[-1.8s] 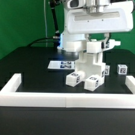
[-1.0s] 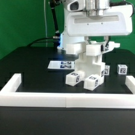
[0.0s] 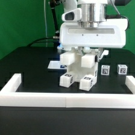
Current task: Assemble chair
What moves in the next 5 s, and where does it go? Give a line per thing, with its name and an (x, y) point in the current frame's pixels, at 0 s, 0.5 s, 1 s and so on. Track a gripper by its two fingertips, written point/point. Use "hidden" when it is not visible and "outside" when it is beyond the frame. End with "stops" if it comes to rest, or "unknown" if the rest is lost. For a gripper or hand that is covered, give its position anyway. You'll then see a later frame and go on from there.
white chair back: (85, 56) (83, 58) (83, 58) (84, 58) (86, 58) (86, 58) (89, 57) (98, 59) (102, 60) stops
white chair seat with legs: (80, 72) (79, 74) (79, 74) (80, 73) (83, 69) (84, 69) (83, 68) (81, 70) (84, 70) stops
gripper: (86, 61)/(95, 61) (85, 62)/(94, 63) (81, 62)/(99, 63) (83, 57)/(103, 58) (96, 39)/(117, 38) (107, 40)/(127, 40) (100, 46)/(120, 46) (96, 52)/(116, 52) (97, 51)/(118, 51) (97, 49)/(117, 50) (90, 50)/(110, 50)

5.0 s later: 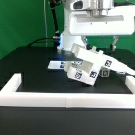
white chair back: (103, 60) (95, 57) (92, 59) (90, 60) (87, 62) (86, 63) stops
white chair seat with legs: (85, 70) (82, 74) (79, 76) (78, 78) (76, 81) stops
gripper: (90, 50)/(110, 50) (84, 53)/(105, 54) (80, 56)/(102, 57) (79, 58)/(101, 59) (79, 61)/(102, 62) (80, 61)/(104, 63) (83, 59)/(107, 60) (90, 45)/(114, 44) (105, 39)/(126, 36) (107, 39)/(128, 37) (113, 47)/(133, 46)

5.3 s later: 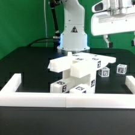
white tagged cube nut: (122, 69) (122, 69) (122, 69) (122, 69) (121, 69) (121, 69) (121, 69) (122, 62) (121, 55) (120, 49) (118, 45)
gripper: (113, 47)/(132, 46) (116, 54)/(134, 53) (116, 63)/(134, 64) (115, 65)/(133, 66) (114, 68)/(131, 69) (118, 69)/(126, 70) (118, 69)/(126, 70) (119, 64)/(127, 65) (119, 58)/(127, 58) (117, 51)/(125, 51) (116, 47)/(125, 46)

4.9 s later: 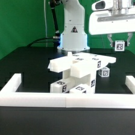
white chair seat with legs: (76, 82) (76, 82) (76, 82) (76, 82) (76, 82) (76, 82) (75, 82) (74, 81) stops
white tagged cube nut: (120, 46) (111, 43) (102, 44) (93, 45) (90, 47) (92, 49) (91, 51) (90, 53) (89, 53) stops
gripper: (116, 46)/(125, 46) (105, 43)/(114, 42) (102, 43)/(111, 42) (86, 46)/(96, 46) (84, 48)/(94, 47) (87, 50)/(97, 50) (87, 51)/(97, 51) (84, 53)/(94, 53) (83, 54)/(93, 54) stops

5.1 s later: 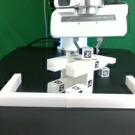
white chair back: (83, 63) (84, 63) (84, 63) (85, 63) (85, 63) (85, 63) (85, 63) (85, 63) (85, 63) (86, 63) (87, 63)
white chair seat with legs: (73, 82) (74, 82) (75, 82) (76, 82) (76, 82) (76, 82) (76, 82) (76, 82) (76, 82) (76, 82) (77, 82)
gripper: (82, 54)/(93, 54) (83, 54)/(93, 54) (84, 54)/(93, 54) (86, 54)/(93, 54) (83, 54)/(101, 54) (82, 54)/(105, 54) (80, 54)/(103, 54) (80, 54)/(100, 54) (85, 54)/(95, 54) (85, 54)/(95, 54) (86, 54)/(94, 55)

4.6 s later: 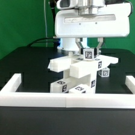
white chair back: (86, 63) (87, 63) (88, 63) stops
white tagged cube nut: (89, 54) (90, 54) (92, 55) (92, 55) stops
gripper: (85, 54)/(95, 54) (86, 54)/(94, 55) (87, 54)/(93, 55) (86, 54)/(105, 54) (84, 54)/(108, 53) (80, 54)/(104, 53) (83, 54)/(107, 52) (82, 54)/(106, 53) (88, 54)/(99, 53) stops

